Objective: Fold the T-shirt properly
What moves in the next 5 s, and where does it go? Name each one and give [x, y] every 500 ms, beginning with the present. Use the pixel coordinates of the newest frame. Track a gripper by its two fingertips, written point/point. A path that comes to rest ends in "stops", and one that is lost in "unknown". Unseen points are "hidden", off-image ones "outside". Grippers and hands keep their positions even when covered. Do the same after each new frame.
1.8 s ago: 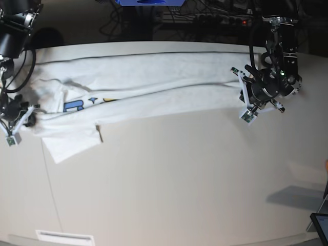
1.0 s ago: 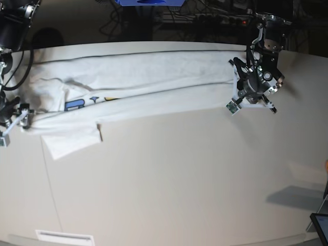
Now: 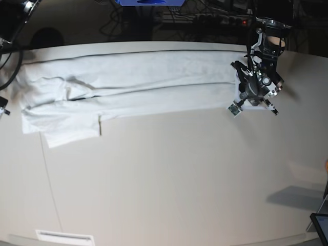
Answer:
robot's left gripper: [248, 91]/[248, 90] [248, 91]/[247, 90] [248, 90]/[247, 90] [248, 90]/[247, 90] [248, 91]/[247, 90] [248, 90]/[247, 90] [249, 91]/[248, 90] [249, 93]/[248, 92] [249, 93]/[248, 92] [249, 103]/[248, 102] [253, 93]/[252, 92]
robot's right gripper: [3, 114]/outside [40, 145]/[24, 147] [57, 141]/[40, 144] [59, 141]/[40, 144] [61, 144]/[59, 144] [60, 144]/[59, 144] [50, 129]/[49, 129] [40, 106]/[40, 106] [44, 88]/[44, 88] [44, 86]/[44, 86] [45, 83]/[44, 83]

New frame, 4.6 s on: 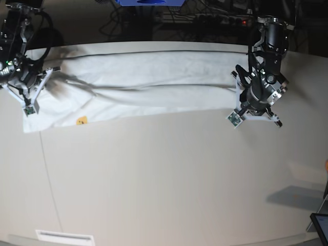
white T-shirt: [132, 86] [133, 85] [134, 85] [134, 85] [134, 85] [134, 85] [134, 85] [135, 82] [136, 79] stops
robot's left gripper: [252, 104]/[251, 103] [253, 89]/[252, 88] [249, 88]/[248, 87] [246, 86]/[245, 85] [243, 81]/[242, 80] [235, 75]/[234, 74] [246, 72]/[245, 71] [254, 69]/[254, 68] [264, 72]/[264, 71] [269, 73]/[268, 72] [259, 73]/[253, 62]
robot's right gripper: [44, 85]/[44, 86] [47, 84]/[46, 84] [53, 83]/[52, 83] [52, 83]/[51, 83] [53, 83]/[52, 83] [53, 85]/[52, 85] [53, 84]/[52, 84] [53, 84]/[52, 84] [53, 84]/[52, 84] [53, 85]/[52, 86] [58, 86]/[50, 86]

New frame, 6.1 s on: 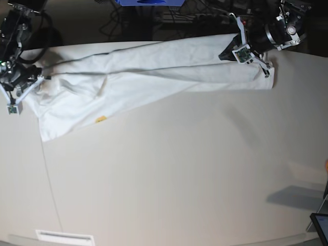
white T-shirt: [136, 78] [137, 88] [137, 98] [132, 110] [123, 124] [119, 131] stops
robot's left gripper: [222, 53]/[222, 53] [233, 49]/[233, 49] [236, 69]/[236, 68] [239, 107]/[239, 107] [222, 124]/[222, 124] [219, 145]/[218, 145] [272, 133]/[272, 133] [292, 68]/[292, 68] [289, 58]/[289, 58] stops
robot's right gripper: [40, 88]/[30, 87] [65, 97]/[64, 97] [64, 96]/[64, 96] [54, 119]/[54, 120] [45, 133]/[45, 133] [45, 137]/[45, 137] [74, 145]/[73, 145] [130, 125]/[122, 140] [149, 129]/[142, 145] [148, 131]/[142, 147] [144, 130]/[138, 146]

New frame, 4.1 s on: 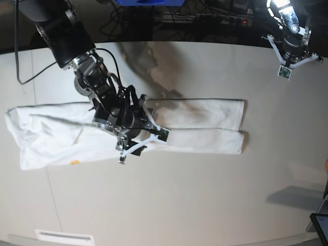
robot's left gripper: [289, 59]/[289, 58] [288, 59]/[288, 58] [288, 59]/[288, 59] [296, 81]/[295, 81] [286, 89]/[273, 86] [311, 100]/[283, 97] [311, 118]/[284, 113] [306, 123]/[283, 122] [284, 128]/[267, 130] [262, 140]/[246, 141] [248, 138]/[231, 139]
robot's right gripper: [151, 127]/[145, 144] [148, 135]/[141, 150] [145, 131]/[139, 146] [98, 149]/[97, 149] [75, 142]/[75, 143] [80, 133]/[79, 134] [83, 134]/[82, 134] stops

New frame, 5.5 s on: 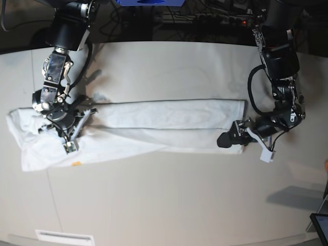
white T-shirt: [119, 131] [121, 131] [125, 131] [137, 134] [132, 136] [120, 136] [107, 135] [99, 135] [97, 135] stops
robot's left gripper: [234, 139]/[218, 139] [216, 132]/[215, 132] [223, 132]/[223, 132] [234, 146]/[233, 145] [216, 149]/[215, 148] [175, 161]/[174, 161] [147, 162]/[146, 163] [128, 158]/[127, 158] [115, 157]/[114, 157] [113, 160]/[104, 159] [102, 182]/[94, 175]
robot's right gripper: [83, 132]/[82, 132] [83, 132]/[82, 132] [85, 132]/[85, 132] [100, 130]/[100, 130] [90, 134]/[90, 134] [85, 135]/[85, 135] [81, 137]/[80, 137] [81, 137]/[80, 137] [81, 138]/[80, 138] [81, 138]/[80, 138] [73, 142]/[73, 142]

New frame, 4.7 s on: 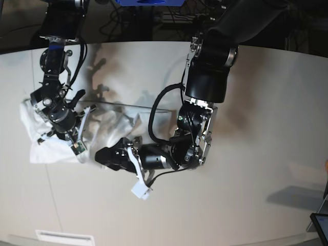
white T-shirt: [96, 134] [96, 134] [96, 134] [96, 134] [96, 134] [96, 134] [96, 134] [94, 134] [86, 135] stops
robot's left gripper: [107, 160]/[98, 154] [144, 168]/[144, 168] [174, 154]/[174, 153] [241, 139]/[241, 139] [250, 127]/[250, 127] [249, 127]/[249, 127] [249, 127]/[249, 127] [250, 127]/[249, 127] [249, 127]/[249, 127] [203, 157]/[203, 157] [128, 148]/[128, 148]
robot's right gripper: [82, 141]/[82, 141] [49, 146]/[48, 146] [77, 143]/[74, 144] [99, 129]/[83, 136] [95, 133]/[80, 139] [96, 133]/[81, 138] [101, 130]/[92, 133] [79, 139]/[78, 140] [83, 133]/[74, 136] [59, 155]/[45, 156] [31, 143]/[17, 141]

